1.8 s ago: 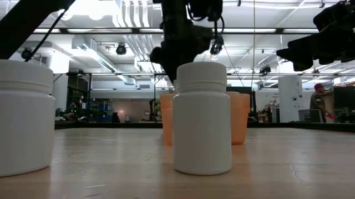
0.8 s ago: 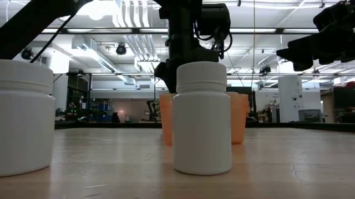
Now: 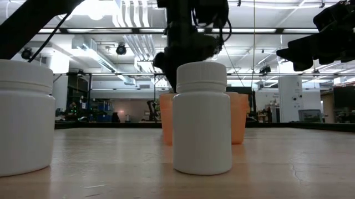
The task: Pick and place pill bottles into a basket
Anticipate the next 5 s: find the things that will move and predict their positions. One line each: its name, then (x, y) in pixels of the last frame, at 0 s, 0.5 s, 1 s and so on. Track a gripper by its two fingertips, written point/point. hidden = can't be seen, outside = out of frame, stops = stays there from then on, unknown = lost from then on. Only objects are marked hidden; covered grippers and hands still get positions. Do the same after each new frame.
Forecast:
robot's left gripper: (180, 94)/(189, 92) (181, 72)/(191, 65) (163, 39)/(167, 17) outside (84, 42)/(30, 12) (74, 35)/outside (65, 64)/(6, 41) (68, 62)/(9, 38) (58, 95)/outside (60, 97)/(2, 88) (70, 88)/(20, 77)

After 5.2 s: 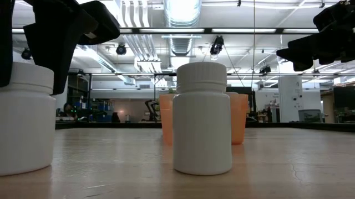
white pill bottle: (19, 118) (28, 105) (80, 68) (130, 51) (170, 47) (179, 72) (178, 98) (179, 112) (179, 114) stops
robot's left gripper: (65, 87)/(27, 79) (68, 78)/(33, 67) (106, 52)/(86, 38) (154, 28)/(147, 16) (179, 32)/(177, 23) (185, 55)/(185, 51) (185, 80)/(186, 78) (184, 96)/(185, 96) (185, 100)/(187, 99) (186, 99)/(189, 98) (189, 96)/(192, 94)

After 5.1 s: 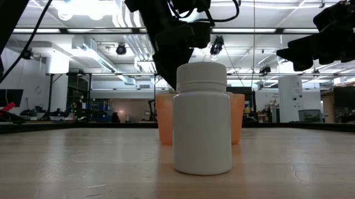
robot's left gripper: (190, 94)/(193, 92) (194, 86)/(197, 81) (229, 34)/(230, 15) (224, 0)/outside (249, 13)/outside (253, 39)/(225, 26) (251, 39)/(226, 28) (241, 52)/(216, 45) (239, 70)/(215, 63) (241, 67)/(218, 61) (243, 47)/(222, 38)

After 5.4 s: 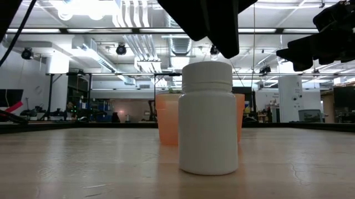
white pill bottle: (208, 119) (208, 119) (212, 118) (214, 119) (214, 119) (194, 101) (179, 73) (187, 54) (182, 77) (176, 101) (176, 115)
translucent orange basket: (200, 119) (200, 119) (200, 119) (200, 119) (200, 119) (200, 119) (200, 119) (200, 119) (200, 119) (196, 119) (192, 119)
robot's left gripper: (238, 43)/(216, 26) (233, 58)/(209, 47) (235, 66)/(214, 59) (236, 87)/(215, 86) (245, 82)/(227, 79) (237, 82)/(225, 77) (204, 55)/(192, 48) (201, 38)/(200, 33) (199, 55)/(200, 52) (186, 97)/(185, 98) (187, 101)/(186, 102)

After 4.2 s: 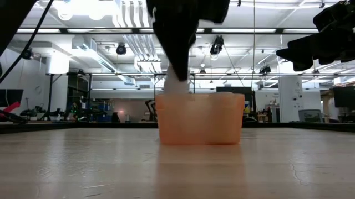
white pill bottle: (176, 90) (176, 109) (176, 116) (176, 118) stops
translucent orange basket: (200, 119) (193, 119) stops
robot's left gripper: (189, 73)/(189, 72) (187, 101)/(186, 102) (187, 100)/(187, 101) (193, 78)/(191, 77) (199, 52)/(199, 46) (181, 19)/(174, 6) (142, 20)/(128, 7) (130, 21)/(116, 8) (107, 7)/outside outside outside

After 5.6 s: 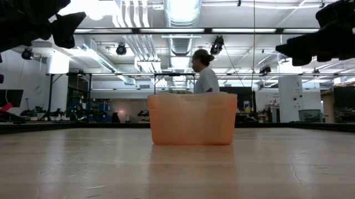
robot's left gripper: (83, 15)/(69, 4) (87, 45)/(73, 39) (87, 59)/(73, 54) (88, 64)/(74, 60) stops
robot's right gripper: (286, 39)/(275, 45) (287, 50)/(276, 54) stops

